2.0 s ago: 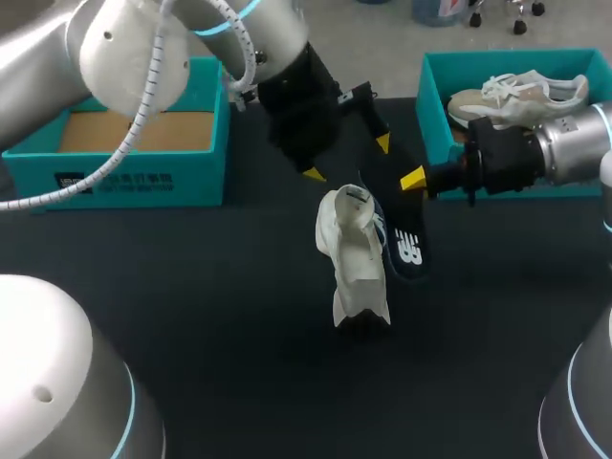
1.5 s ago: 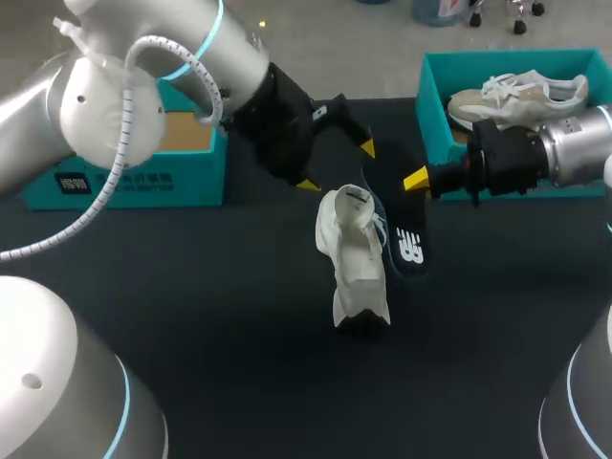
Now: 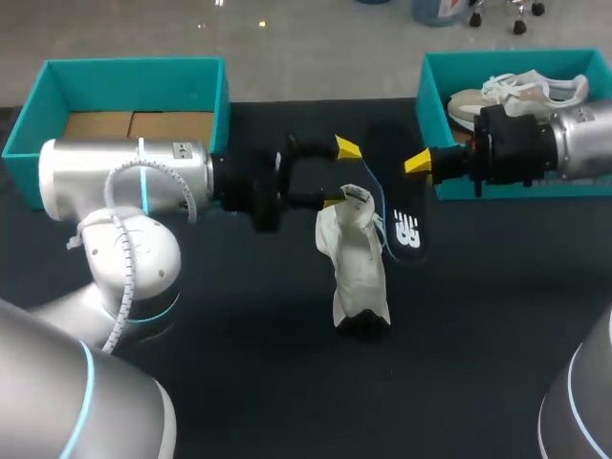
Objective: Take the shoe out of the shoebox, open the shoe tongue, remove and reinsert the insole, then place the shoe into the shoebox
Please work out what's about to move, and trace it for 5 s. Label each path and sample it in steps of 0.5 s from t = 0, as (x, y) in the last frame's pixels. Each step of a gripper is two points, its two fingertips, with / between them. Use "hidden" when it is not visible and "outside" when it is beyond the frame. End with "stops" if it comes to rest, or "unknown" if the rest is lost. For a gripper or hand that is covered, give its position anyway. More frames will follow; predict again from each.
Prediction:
black insole with white logo: (395, 191) (388, 195) (385, 195) (386, 197) (383, 199) (382, 200) (382, 200) (382, 200) (382, 200) (380, 211) (377, 224)
left gripper: (345, 201)/(362, 158) (362, 193)/(371, 172) (370, 191)/(380, 176) (375, 191)/(385, 180) (373, 193)/(383, 182) (371, 193)/(381, 183) (371, 193)/(381, 183) (371, 193)/(381, 183) (371, 193)/(381, 183) (371, 205)/(379, 196) (370, 217)/(376, 210)
right gripper: (404, 167)/(409, 178) (396, 173)/(402, 184) (393, 172)/(400, 183) (393, 170)/(399, 186) (412, 164)/(420, 197) (434, 164)/(446, 205) (445, 167)/(460, 206) (508, 184)/(524, 218) (530, 188)/(549, 221) stops

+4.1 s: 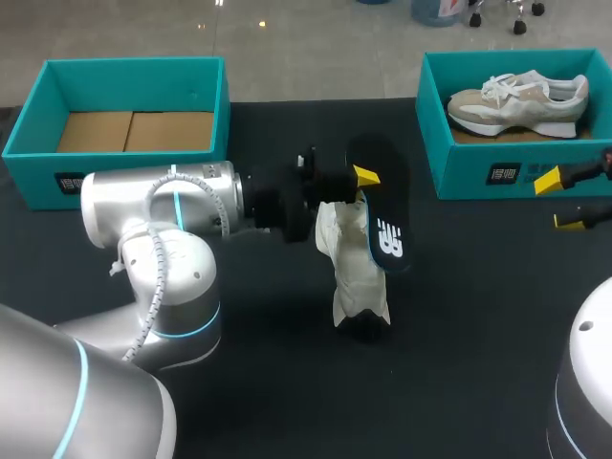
black insole with white logo: (382, 200) (379, 214) (376, 225) (373, 231) (371, 238) (359, 253) (347, 272) (346, 276) (352, 269) (365, 264) (370, 266)
left gripper: (371, 193)/(381, 183) (371, 207)/(378, 199) (370, 219)/(375, 211) (366, 225)/(371, 219) (365, 232)/(370, 226) (351, 248)/(356, 242) (337, 268)/(342, 261) (336, 272)/(341, 266) (341, 266)/(346, 259) (356, 260)/(361, 254) (361, 262)/(366, 256)

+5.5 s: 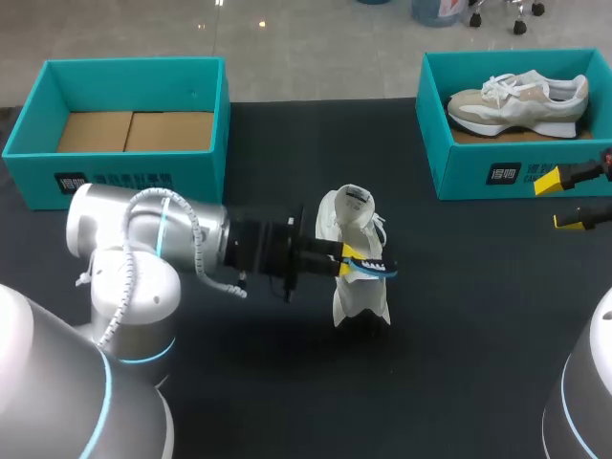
black insole with white logo: (370, 268) (368, 270) (366, 267) (366, 260) (365, 264) (363, 265) (362, 261) (362, 264) (360, 260) stops
left gripper: (362, 265)/(367, 259) (360, 268)/(364, 262) (359, 269)/(362, 262) (359, 265)/(361, 258) (359, 267)/(362, 248) (356, 266)/(358, 251) (354, 262)/(356, 255) (356, 268)/(359, 250) (354, 269)/(357, 259) (357, 270)/(363, 252) (360, 270)/(365, 252)

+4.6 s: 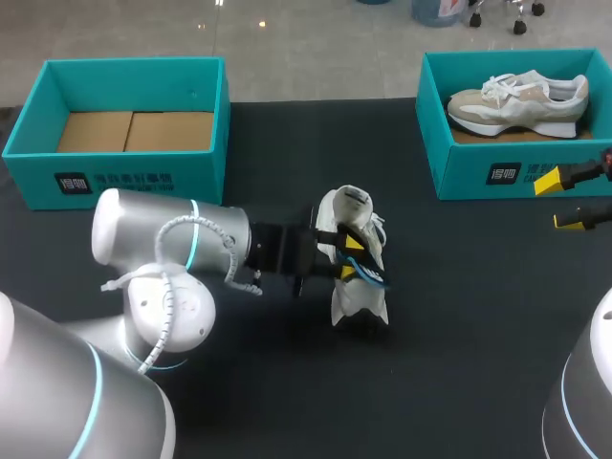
left gripper: (359, 271)/(364, 250) (360, 270)/(365, 253) (361, 269)/(365, 256) (361, 269)/(364, 259) (357, 269)/(360, 262) (356, 269)/(359, 261) (355, 269)/(359, 261) (358, 273)/(364, 251) (360, 273)/(362, 265) (353, 273)/(360, 251) (346, 263)/(351, 253)

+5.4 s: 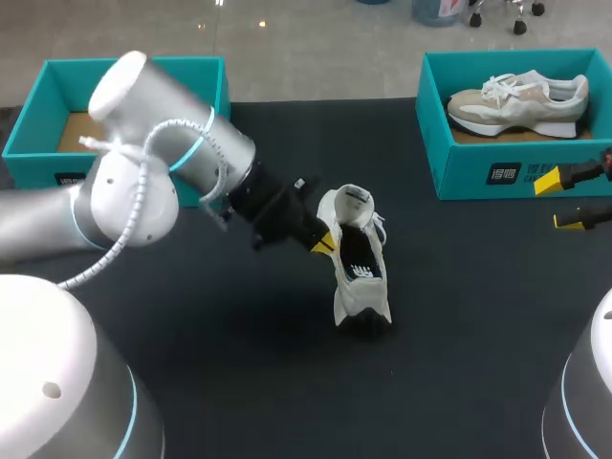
left gripper: (332, 253)/(336, 250) (329, 248)/(333, 245) (339, 246)/(342, 244) (349, 251)/(353, 249) (361, 267)/(366, 265) (361, 274)/(366, 273) (358, 280)/(364, 279) (357, 284)/(363, 283) (359, 285)/(365, 284) (363, 282)/(368, 281) (365, 284)/(370, 283)

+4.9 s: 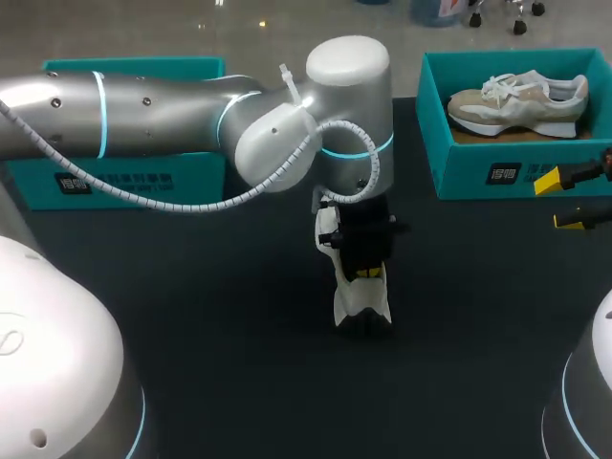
left gripper: (366, 284)/(371, 283) (362, 285)/(368, 284) (360, 276)/(365, 275) (357, 267)/(363, 266) (354, 243)/(360, 242) (353, 233)/(359, 232) (340, 235)/(368, 232) (327, 229)/(377, 225) (317, 213)/(378, 209) (311, 188)/(369, 184) (333, 190)/(349, 189)

